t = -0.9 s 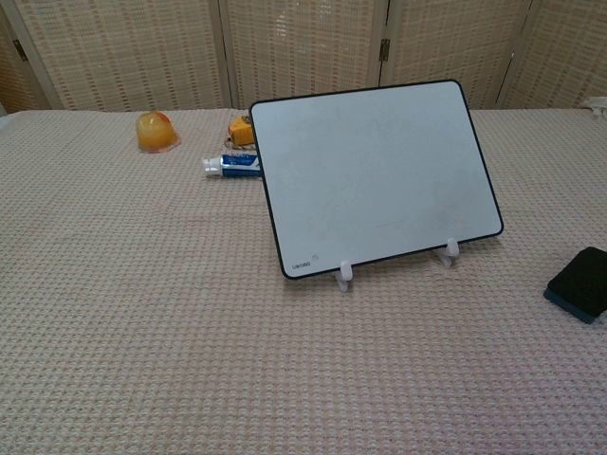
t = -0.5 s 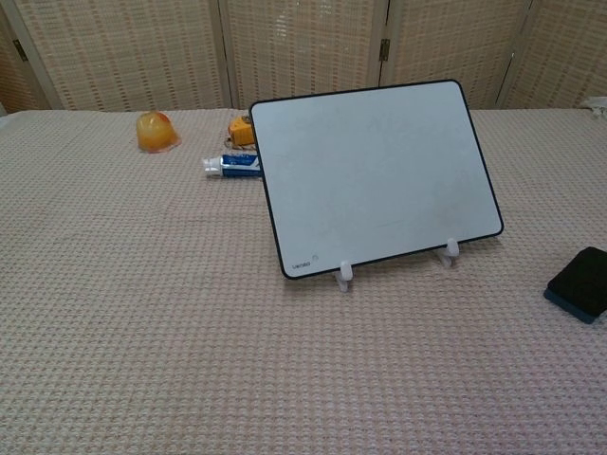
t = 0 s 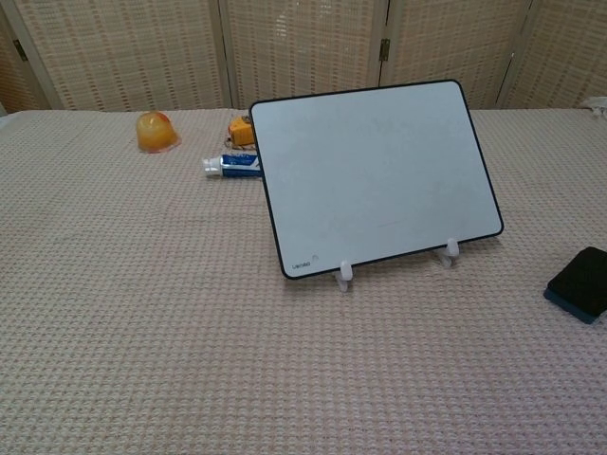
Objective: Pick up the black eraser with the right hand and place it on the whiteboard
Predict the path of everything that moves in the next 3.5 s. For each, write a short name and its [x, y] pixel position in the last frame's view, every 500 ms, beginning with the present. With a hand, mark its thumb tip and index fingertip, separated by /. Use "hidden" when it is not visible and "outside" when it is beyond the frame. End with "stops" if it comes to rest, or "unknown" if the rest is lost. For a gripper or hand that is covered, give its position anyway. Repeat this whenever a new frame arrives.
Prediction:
black eraser with blue base: [583, 284] [583, 284] [582, 280] [554, 228] [478, 168] [445, 152] [433, 149] [433, 149]
right robot hand: outside [605, 299]/[567, 218] [605, 301]/[547, 212] [571, 250]/[524, 154] [488, 191]/[465, 89] [452, 176]/[429, 84] [454, 183]/[423, 96] [478, 197]/[441, 104]

